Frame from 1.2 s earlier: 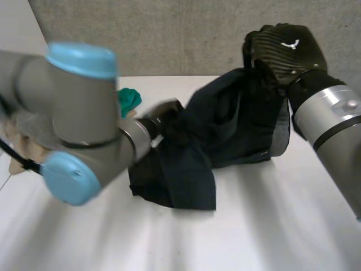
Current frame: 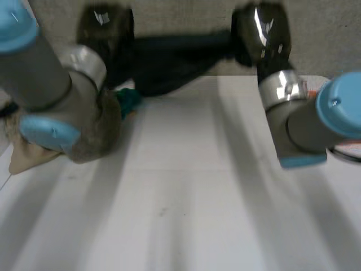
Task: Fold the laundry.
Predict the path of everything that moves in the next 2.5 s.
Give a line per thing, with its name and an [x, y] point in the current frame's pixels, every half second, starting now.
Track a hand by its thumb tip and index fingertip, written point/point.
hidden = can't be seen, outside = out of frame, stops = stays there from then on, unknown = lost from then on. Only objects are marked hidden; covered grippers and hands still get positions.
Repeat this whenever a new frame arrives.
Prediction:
dark navy shorts: [168, 63] [179, 126] [178, 130] [149, 96] [167, 119] [186, 153]
left robot hand: [127, 50]/[130, 37] [141, 145]/[145, 132] [127, 161]/[130, 150] outside [132, 84]/[133, 72] [114, 88]/[115, 53]
right robot hand: [239, 56]/[234, 41] [237, 132]/[233, 116] [239, 131]/[235, 115] outside [254, 86]/[252, 75] [252, 101]/[249, 68]

